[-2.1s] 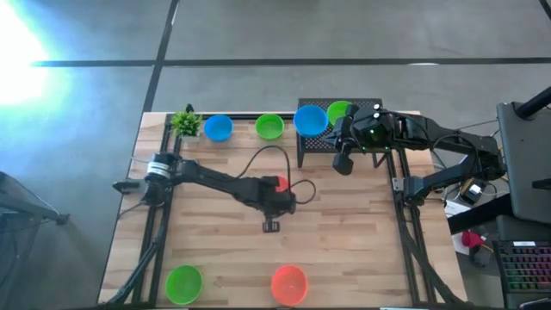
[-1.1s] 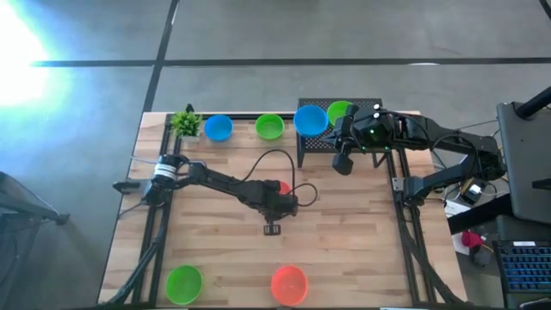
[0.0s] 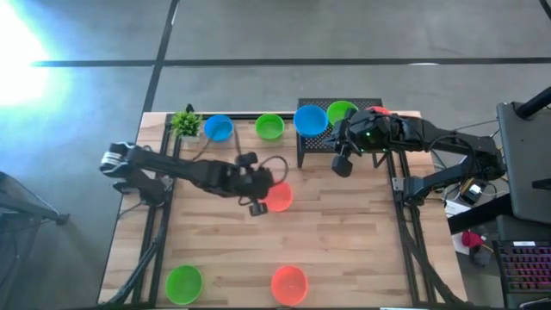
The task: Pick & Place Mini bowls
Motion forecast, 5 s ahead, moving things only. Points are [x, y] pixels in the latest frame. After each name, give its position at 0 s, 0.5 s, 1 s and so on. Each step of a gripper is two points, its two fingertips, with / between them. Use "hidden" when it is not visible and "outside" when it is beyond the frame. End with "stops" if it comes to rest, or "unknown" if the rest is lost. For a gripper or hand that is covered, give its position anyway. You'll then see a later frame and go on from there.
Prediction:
red mini bowl: [276, 195] [276, 195] [276, 195] [276, 195] [276, 195] [276, 195] [276, 195] [277, 196] [279, 197] [283, 198] [290, 193]
robot's left gripper: [268, 180]/[269, 184] [246, 170]/[247, 173] [238, 166]/[239, 169] stops
robot's right gripper: [323, 144]/[323, 144] [317, 155]/[317, 155] [315, 172]/[315, 172] [315, 177]/[316, 174] [304, 183]/[306, 180] [285, 190]/[288, 187] [286, 188]/[289, 186] [288, 190]/[291, 187] [290, 191]/[291, 189] [291, 189]/[291, 189] [298, 182]/[298, 182]

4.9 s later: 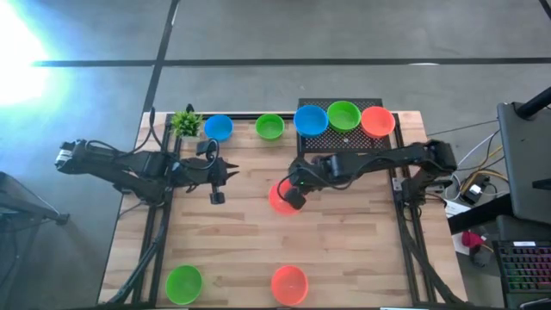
red mini bowl: [286, 197] [309, 175] [332, 153] [354, 134] [376, 117] stops
robot's right gripper: [295, 184]/[295, 184] [314, 170]/[314, 170] [342, 144]/[342, 144] [374, 122]/[374, 122] [392, 111]/[392, 111] [396, 111]/[396, 111] [393, 113]/[393, 113] [393, 113]/[393, 113] [391, 114]/[396, 113] [389, 114]/[394, 113] [386, 117]/[386, 117]

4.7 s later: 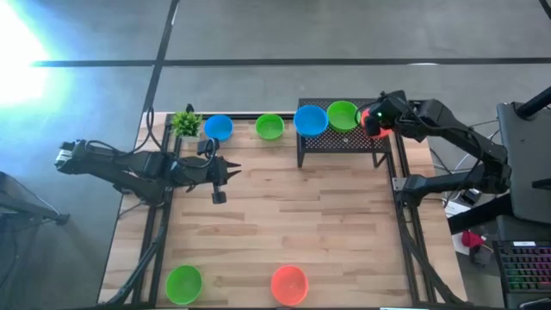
robot's left gripper: [240, 165]/[241, 169] [240, 165]/[241, 169] [240, 165]/[241, 169] [240, 165]/[241, 169] [240, 165]/[241, 169] [240, 161]/[241, 165] [235, 139]/[236, 142] [233, 136]/[235, 138] [232, 136]/[234, 138] stops
robot's right gripper: [388, 115]/[390, 115] [385, 120]/[385, 120] [386, 123]/[386, 123] [387, 123]/[387, 123] [387, 124]/[388, 124] [381, 127]/[381, 126] [367, 140]/[367, 140] [354, 156]/[354, 156] [349, 161]/[349, 161] [345, 162]/[345, 162] [341, 162]/[341, 162]

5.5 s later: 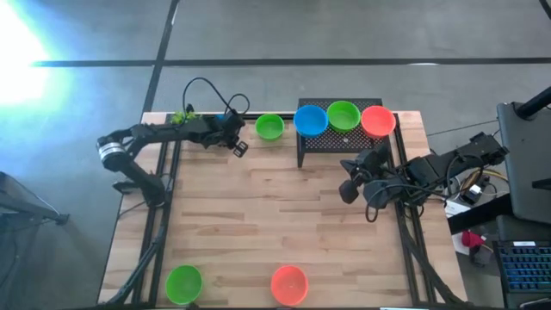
blue mini bowl: [219, 128] [219, 128] [219, 128] [219, 128] [219, 128] [221, 127] [229, 121] [251, 115] [280, 112] [304, 115] [310, 114]
robot's left gripper: [232, 136]/[235, 138] [231, 134]/[234, 136] [229, 131]/[231, 133] [229, 134]/[232, 136] [231, 135]/[231, 136] [232, 136]/[232, 137] [237, 131]/[237, 131] [253, 126]/[253, 126] [279, 126]/[279, 126] [304, 130]/[304, 130] [308, 128]/[308, 128]

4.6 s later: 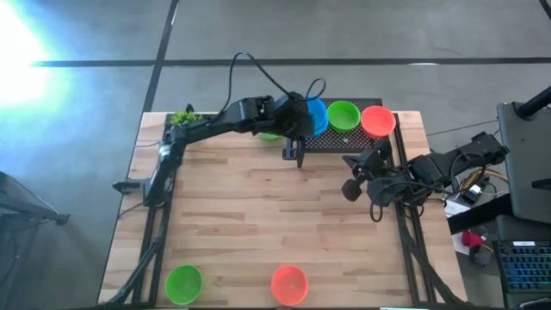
robot's left gripper: [306, 130]/[306, 130] [308, 128]/[308, 128] [308, 129]/[308, 129] [309, 128]/[309, 131] [307, 115]/[307, 120] [286, 111]/[286, 115] [273, 130]/[272, 134] [262, 134]/[262, 138] [265, 133]/[265, 137] stops

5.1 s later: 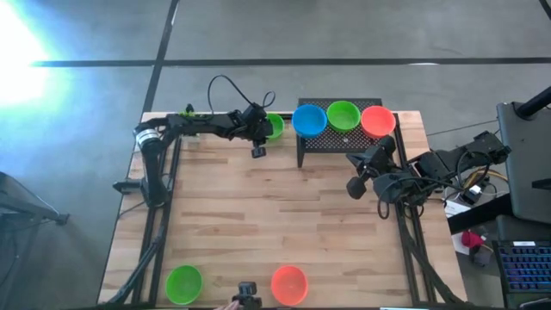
green mini bowl: [269, 127] [268, 126] [266, 125] [269, 127] [272, 130] [278, 138] [285, 148] [286, 152] stops
robot's left gripper: [267, 135]/[268, 138] [267, 136]/[267, 138] [265, 138]/[265, 138] [264, 133]/[264, 134] [270, 141]/[270, 141] [280, 156]/[280, 156] [284, 163]/[284, 163] [284, 166]/[284, 166] stops
robot's right gripper: [347, 155]/[347, 155] [347, 155]/[347, 155] [347, 155]/[347, 155] [347, 155]/[347, 155] [347, 156]/[347, 156] [333, 161]/[336, 155] [314, 162]/[319, 154] [304, 157]/[308, 150] [300, 151]/[305, 145] [298, 150]/[301, 146] [300, 147]/[300, 147]

